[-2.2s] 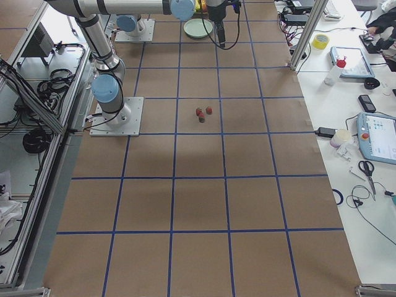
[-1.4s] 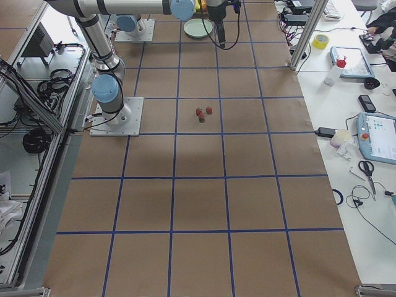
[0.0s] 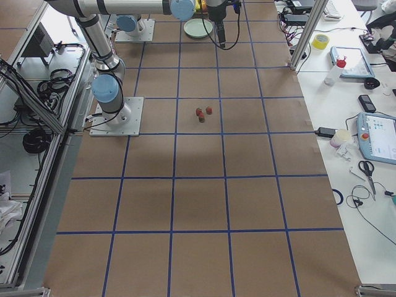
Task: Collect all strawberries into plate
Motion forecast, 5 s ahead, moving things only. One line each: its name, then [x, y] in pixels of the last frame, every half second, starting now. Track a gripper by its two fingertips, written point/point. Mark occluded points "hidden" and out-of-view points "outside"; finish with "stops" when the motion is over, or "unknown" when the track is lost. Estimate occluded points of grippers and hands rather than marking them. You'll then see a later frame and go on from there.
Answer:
red strawberry: [209, 110] [209, 110] [209, 110] [209, 110] [209, 110] [209, 110] [209, 110] [210, 108] [211, 93] [212, 74] [213, 61]
robot's right gripper: [221, 36]/[223, 48] [221, 36]/[223, 48] [222, 43]/[225, 55] [217, 69]/[220, 82] [213, 91]/[216, 104] [211, 103]/[213, 114] [209, 109]/[210, 116] [210, 109]/[211, 113] [212, 92]/[212, 96] [214, 67]/[213, 71] [214, 61]/[213, 65]

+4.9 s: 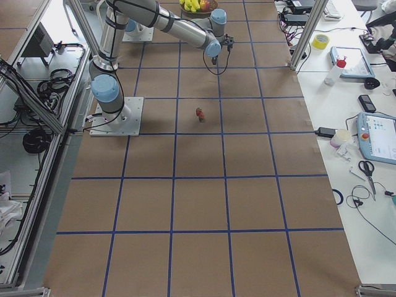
robot's right gripper: [214, 61]/[214, 65] [212, 62]/[211, 66] [215, 58]/[214, 68] [213, 78]/[213, 88] [208, 102]/[209, 114] [206, 108]/[205, 120] [207, 106]/[205, 117] [207, 110]/[205, 121] [203, 117]/[201, 127] [202, 118]/[199, 127] [200, 120]/[199, 125]

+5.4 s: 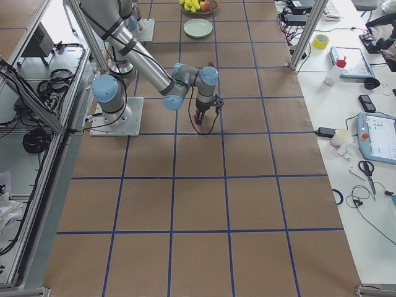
red strawberry with dark leaves: [197, 118] [203, 111] [205, 95] [204, 73] [204, 56] [204, 51] [203, 53] [202, 55] [200, 56] hidden hidden
robot's right gripper: [200, 120]/[199, 124] [205, 115]/[205, 120] [210, 97]/[209, 101] [206, 72]/[205, 76] [208, 56]/[206, 60] [207, 52]/[205, 56] [203, 55]/[202, 58] [204, 53]/[201, 59] [211, 51]/[207, 60] [214, 70]/[211, 80] [209, 99]/[208, 111]

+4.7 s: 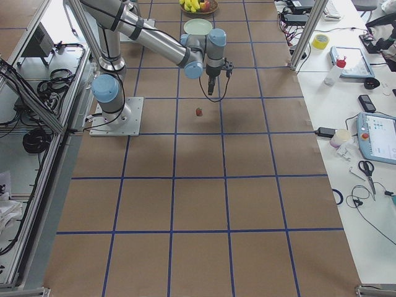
red strawberry: [199, 111] [199, 111] [199, 110] [200, 108] [201, 103] [205, 76] [206, 56] [204, 45] [202, 47] stops
robot's right gripper: [212, 83]/[210, 94] [205, 105]/[205, 117] [200, 107]/[201, 119] [200, 112]/[200, 117] [202, 103]/[202, 108] [208, 75]/[207, 79] [209, 56]/[207, 59] [204, 45]/[203, 49] [202, 46]/[201, 50] [202, 49]/[200, 53] [204, 43]/[201, 53]

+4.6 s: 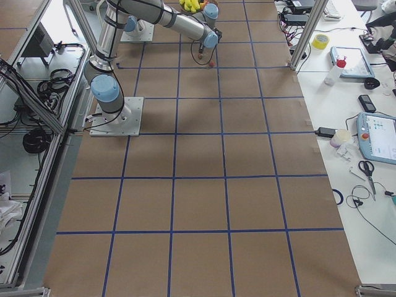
red strawberry: [200, 50] [200, 50] [200, 50] [200, 50] [200, 50] [200, 50] [200, 50] [201, 48] [202, 47] [203, 41] [205, 30]
robot's left gripper: outside/[202, 3] outside/[201, 3] outside/[202, 4] [201, 2]/[202, 10] [201, 18]/[202, 25] [199, 31]/[201, 38] [198, 39]/[201, 46] [198, 44]/[201, 51] [199, 48]/[200, 51] [204, 41]/[205, 44] [206, 29]/[206, 33]
robot's right gripper: [202, 48]/[200, 53] [205, 42]/[202, 53] [212, 44]/[211, 56] [211, 47]/[212, 59] [212, 38]/[213, 50] [220, 31]/[222, 43] [220, 31]/[222, 43] [217, 27]/[219, 39] [222, 28]/[224, 39] stops

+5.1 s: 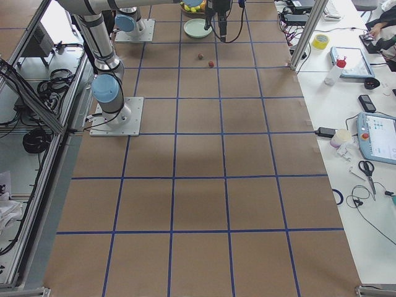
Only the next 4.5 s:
red strawberry: [206, 27] [201, 26] [197, 24] stops
robot's left gripper: [206, 27]/[205, 30] [205, 22]/[204, 26] [203, 20]/[203, 24] [203, 16]/[202, 24] [203, 24]/[204, 34] [198, 38]/[205, 45] [195, 46]/[204, 53] [197, 51]/[206, 57] [197, 56]/[203, 60] [200, 53]/[203, 56]

